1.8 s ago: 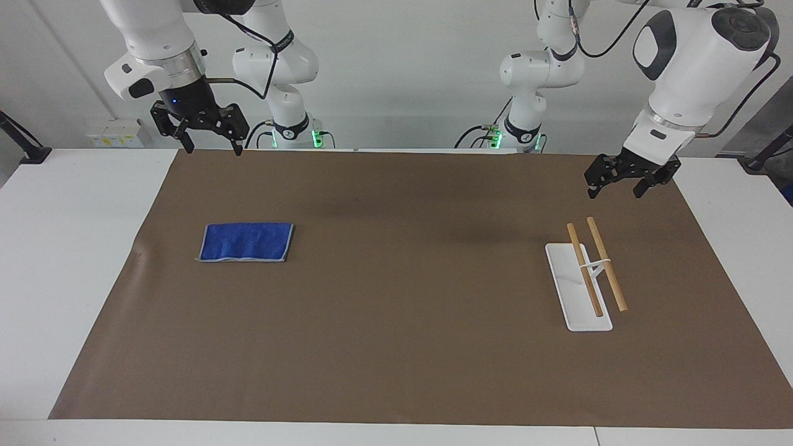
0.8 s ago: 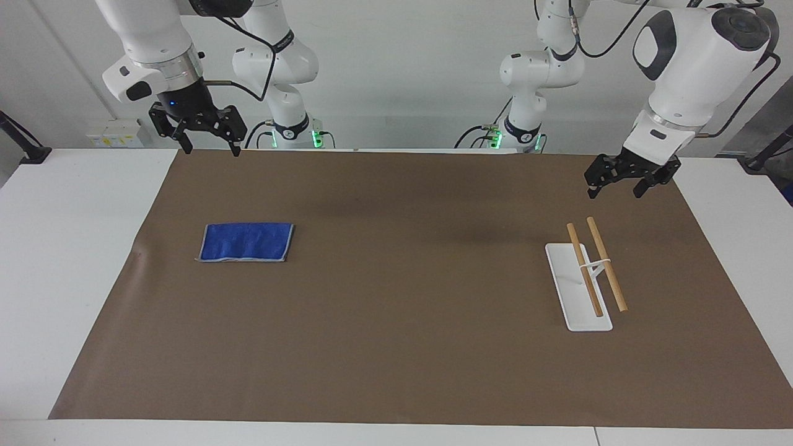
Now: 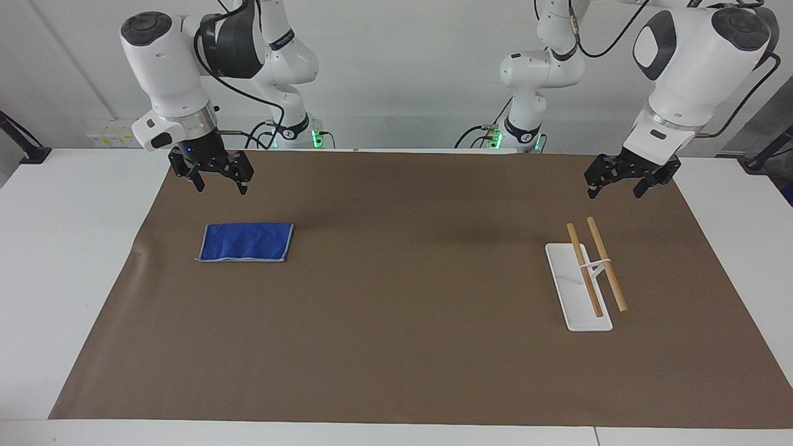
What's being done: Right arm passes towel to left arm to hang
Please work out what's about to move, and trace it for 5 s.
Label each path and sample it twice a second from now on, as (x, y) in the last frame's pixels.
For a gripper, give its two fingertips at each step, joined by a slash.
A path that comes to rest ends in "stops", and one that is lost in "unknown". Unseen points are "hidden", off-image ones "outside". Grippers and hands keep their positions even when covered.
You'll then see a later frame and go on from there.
blue towel: (247, 242) (247, 242) (247, 242) (247, 242) (247, 242) (247, 244) (248, 245) (281, 243) (322, 218) (367, 198) (392, 195)
robot's left gripper: (594, 195)/(636, 194) (594, 195)/(636, 194) (594, 195)/(636, 194) (594, 195)/(636, 194) (594, 195)/(636, 194) (594, 195)/(636, 194) (594, 195)/(636, 194) (594, 195)/(636, 194) (589, 193)/(631, 193) (576, 192)/(618, 191) (537, 208)/(565, 199)
robot's right gripper: (204, 189)/(243, 192) (218, 218)/(254, 219) (219, 239)/(253, 239) (226, 246)/(259, 245) (232, 246)/(264, 245) (237, 246)/(262, 245) (248, 247)/(254, 247) (270, 239)/(276, 239) (314, 214)/(319, 214) (360, 193)/(365, 193) (386, 191)/(391, 191)

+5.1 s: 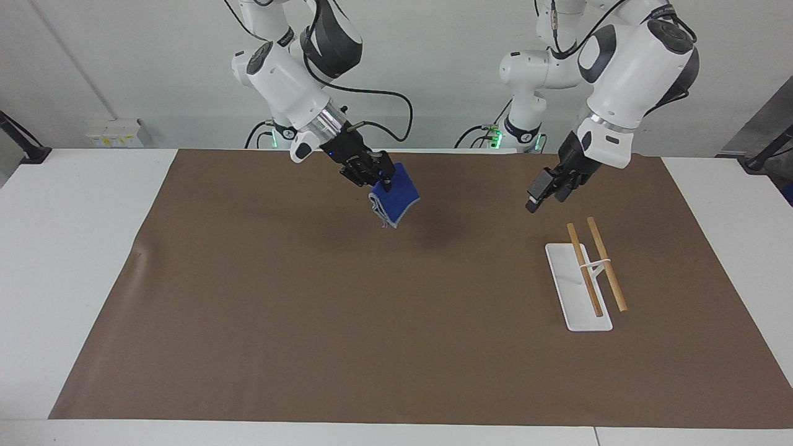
blue towel: (395, 195) (416, 192) (430, 193) (430, 193) (430, 193) (430, 193) (430, 193) (431, 193) (431, 193) (429, 194) (452, 214)
robot's left gripper: (532, 209)/(558, 200) (506, 222)/(522, 210) (503, 225)/(517, 212) (500, 227)/(504, 211) (489, 225)/(490, 206) (487, 228)/(480, 205) (461, 219)/(451, 195) (464, 221)/(452, 198) (456, 220)/(450, 207) (443, 211)/(443, 210) (455, 216)/(455, 216)
robot's right gripper: (387, 192)/(392, 191) (409, 188)/(413, 187) (424, 191)/(428, 190) (424, 190)/(428, 190) (424, 190)/(428, 190) (424, 190)/(428, 190) (424, 191)/(428, 190) (424, 191)/(428, 190) (424, 191)/(428, 190) (424, 190)/(428, 190) (414, 191)/(431, 189)

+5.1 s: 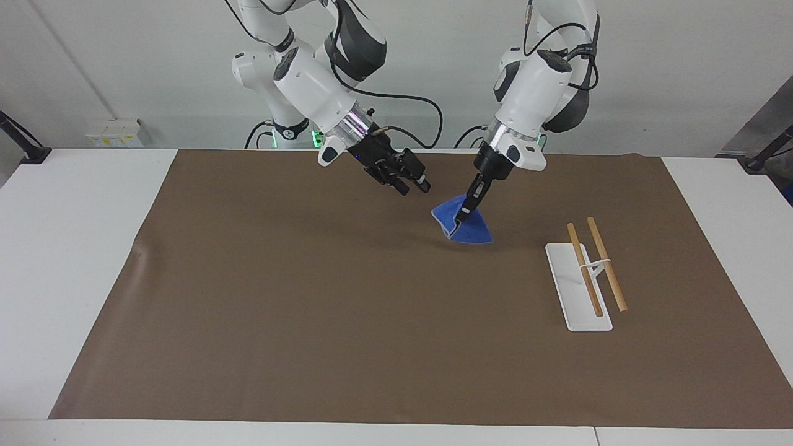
blue towel: (462, 222) (491, 235) (560, 256) (584, 263) (601, 265) (604, 266) (599, 268) (592, 270) stops
robot's left gripper: (461, 219)/(461, 218) (510, 236)/(510, 236) (594, 254)/(594, 253) (628, 261)/(628, 261) (656, 261)/(656, 260) (659, 263)/(658, 262) (644, 264)/(644, 263) (633, 262)/(632, 261) (632, 258)/(635, 249) (657, 226)/(671, 219) (625, 191)/(645, 187)
robot's right gripper: (408, 193)/(428, 190) (331, 184)/(362, 184) (284, 166)/(322, 171) (240, 171)/(283, 176) (237, 173)/(280, 178) (228, 174)/(271, 178) (216, 171)/(259, 176) (212, 168)/(255, 173) (211, 166)/(253, 171) (201, 167)/(244, 171) (199, 168)/(242, 172)

